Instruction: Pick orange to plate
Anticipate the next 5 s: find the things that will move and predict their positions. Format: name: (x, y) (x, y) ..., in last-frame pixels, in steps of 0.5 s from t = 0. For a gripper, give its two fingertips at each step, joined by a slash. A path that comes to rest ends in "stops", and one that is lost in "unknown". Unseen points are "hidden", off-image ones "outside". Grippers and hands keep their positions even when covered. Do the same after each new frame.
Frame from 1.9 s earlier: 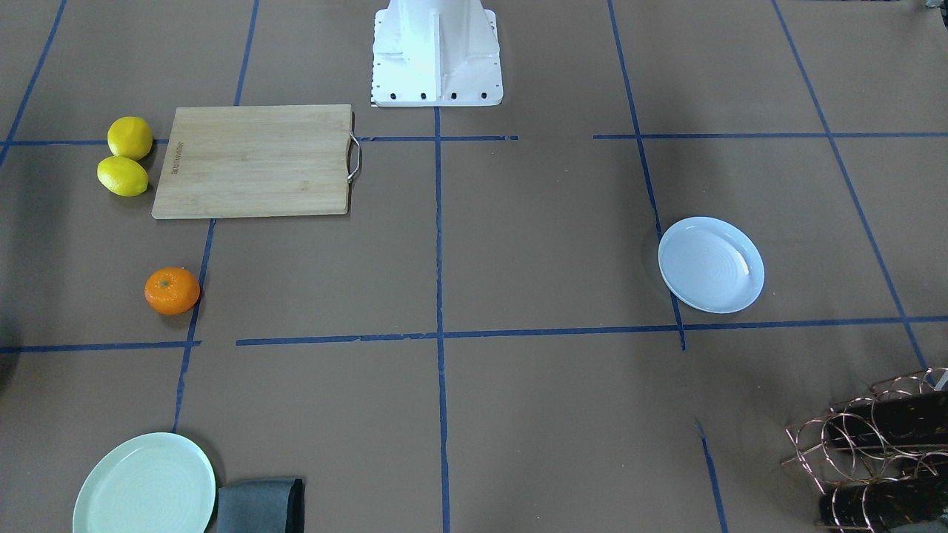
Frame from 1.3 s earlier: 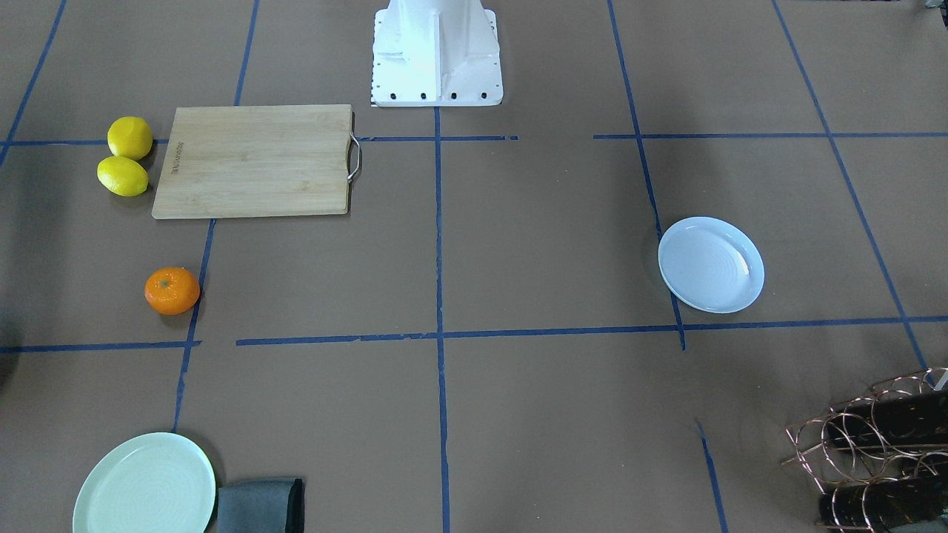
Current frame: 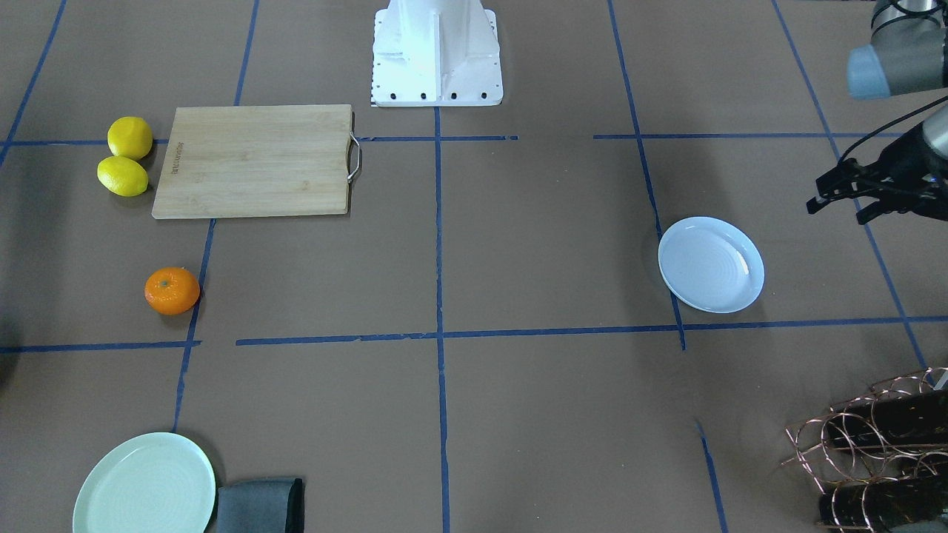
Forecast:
pale blue plate: (711, 265) (711, 265) (711, 265) (706, 264) (690, 262) (637, 260) (551, 259) (465, 258) (442, 259) stops
robot's left gripper: (862, 220)/(815, 209) (783, 250)/(740, 249) (766, 257)/(729, 257) (753, 257)/(725, 257) (737, 259)/(726, 258) (705, 260)/(703, 260) (587, 250)/(586, 250) (508, 245)/(507, 245) (491, 250)/(490, 250) (489, 243)/(473, 241) (498, 230)/(458, 224)
robot's right gripper: outside outside outside outside outside outside outside outside outside outside (100, 270)/(45, 276)

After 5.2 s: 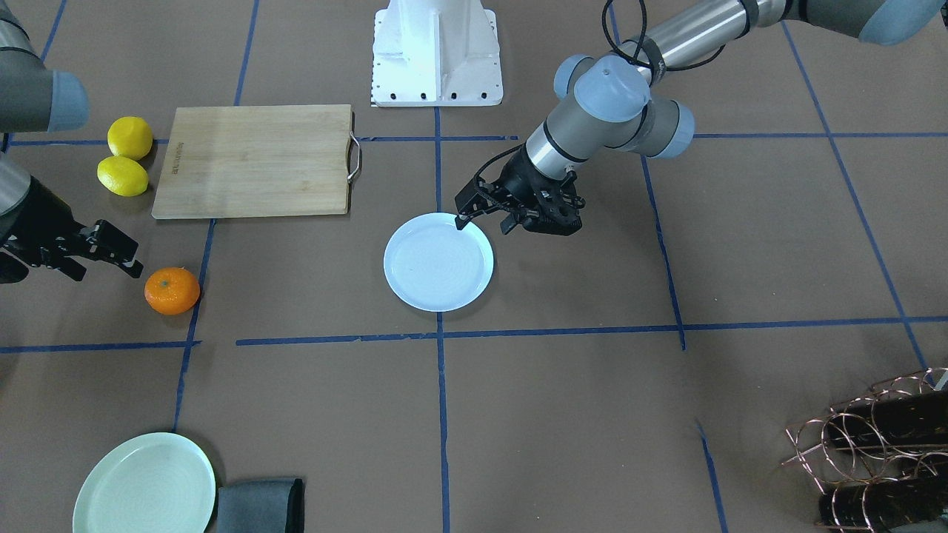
orange: (172, 290) (172, 290) (172, 290) (172, 290) (172, 290) (183, 290) (205, 290) (303, 273) (402, 255) (424, 258) (438, 260)
robot's left gripper: (501, 229)/(459, 224) (506, 230)/(464, 225) (507, 232)/(465, 227) (508, 232)/(464, 227) (508, 232)/(464, 227) (506, 230)/(463, 225) (503, 219)/(459, 210) (539, 184)/(496, 168) (596, 169)/(557, 152) stops
robot's right gripper: (138, 274)/(84, 277) (185, 276)/(133, 276) (197, 279)/(144, 278) (194, 286)/(141, 284) (198, 288)/(145, 286) (197, 292)/(145, 290) (210, 292)/(168, 291) (345, 271)/(304, 267) (435, 258)/(395, 254) (453, 257)/(414, 253) (461, 261)/(412, 256)

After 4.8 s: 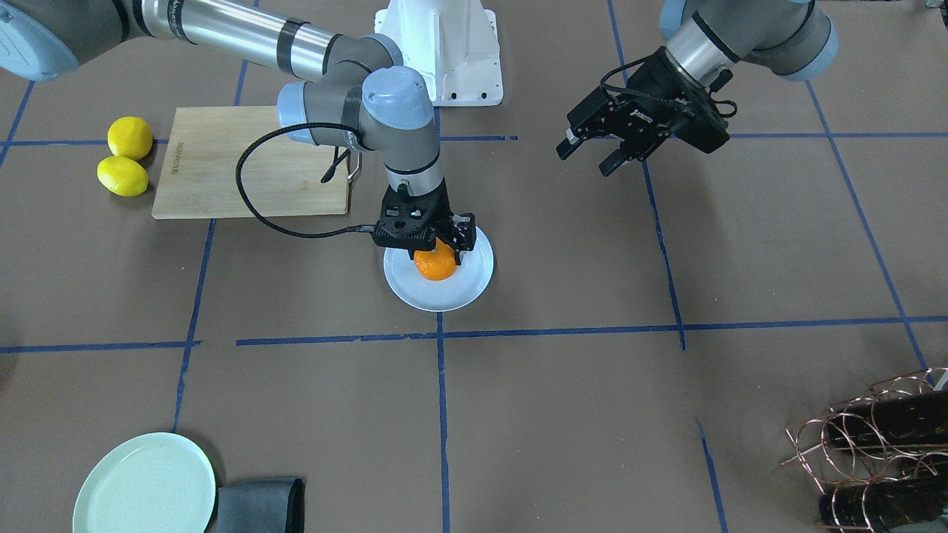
robot's left gripper: (600, 172)/(561, 155) (602, 174)/(562, 158) (656, 204)/(607, 190) (796, 208)/(742, 187) outside/(924, 162) outside outside outside/(940, 153) outside/(945, 162) outside outside
robot's right gripper: (458, 262)/(417, 258) (441, 248)/(390, 243) (286, 221)/(230, 217) (4, 247)/outside outside outside outside outside outside outside outside

